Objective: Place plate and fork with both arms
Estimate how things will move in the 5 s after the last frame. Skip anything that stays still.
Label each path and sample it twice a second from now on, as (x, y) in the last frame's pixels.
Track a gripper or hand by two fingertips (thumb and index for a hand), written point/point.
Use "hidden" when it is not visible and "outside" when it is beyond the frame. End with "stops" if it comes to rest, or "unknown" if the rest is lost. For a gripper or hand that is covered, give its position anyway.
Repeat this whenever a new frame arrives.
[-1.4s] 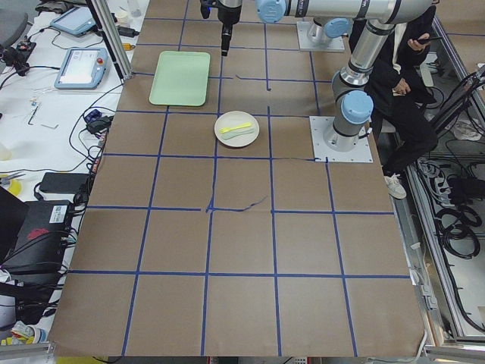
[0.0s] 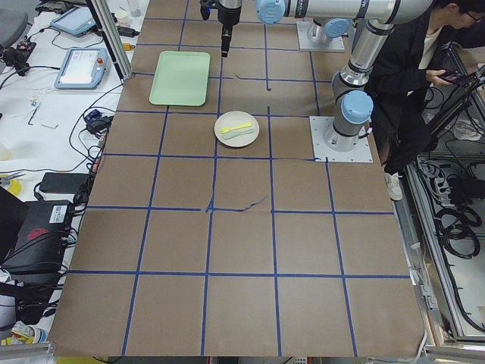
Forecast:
white round plate: (236, 129) (236, 129) (236, 129) (236, 129) (236, 129) (236, 129) (236, 129) (219, 113) (200, 95) (186, 84) (178, 82)
hand on the left: (445, 72)/(450, 82) (455, 77)/(461, 88) (466, 83)/(471, 94) outside outside outside outside outside outside outside outside
robot's left gripper: (224, 57)/(226, 41) (225, 58)/(226, 42) (225, 59)/(226, 43) (223, 107)/(223, 91) (234, 146)/(233, 131) (238, 152)/(236, 142) (237, 149)/(237, 147) (230, 141)/(230, 139) (212, 117)/(212, 116) (185, 95)/(185, 94) (175, 96)/(175, 95)

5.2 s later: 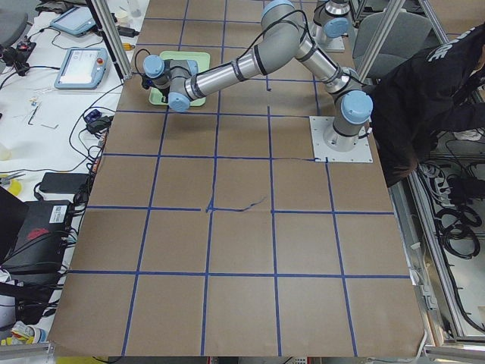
robot's left gripper: (173, 97)/(173, 96) (171, 101)/(171, 100) (172, 98)/(172, 97) (170, 99)/(171, 94) (167, 96)/(170, 79) (190, 64)/(191, 48) (219, 58)/(219, 44) (221, 61)/(221, 46) stops
robot's right gripper: outside outside outside outside outside outside outside (218, 6)/outside (191, 43)/(193, 32) (186, 67)/(187, 58) (186, 79)/(186, 72)

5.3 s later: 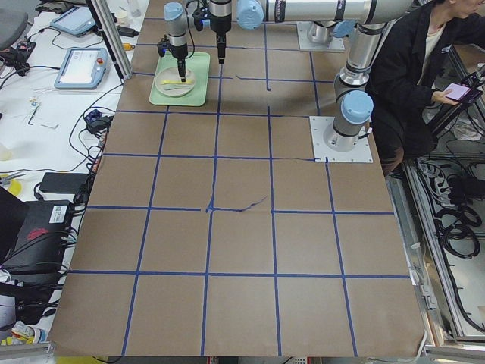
yellow plastic fork: (177, 81) (177, 81) (176, 81) (175, 78) (176, 71) (178, 62) (180, 64) stops
hand on the left: (452, 90)/(458, 102) (441, 79)/(445, 90) (431, 65)/(435, 74) (423, 45)/(430, 53) (421, 35)/(428, 40) (424, 33)/(429, 36) (423, 33)/(427, 36) (417, 41)/(422, 46) (404, 65)/(408, 72) (392, 89)/(394, 98) (385, 102)/(387, 111)
hand on the right: outside outside (427, 77)/(430, 85) (426, 52)/(428, 59) (427, 39)/(428, 46) (429, 35)/(428, 42) (429, 36)/(427, 43) (430, 36)/(425, 42) (431, 34)/(422, 38) (432, 33)/(420, 35) (432, 32)/(418, 33)
robot's right gripper: (184, 82)/(184, 75) (185, 83)/(185, 78) (185, 84)/(186, 80) (186, 83)/(186, 81) (183, 74)/(183, 71) (187, 65)/(188, 63) (189, 66)/(190, 63) (194, 50)/(196, 40) (217, 11)/(218, 0) outside outside

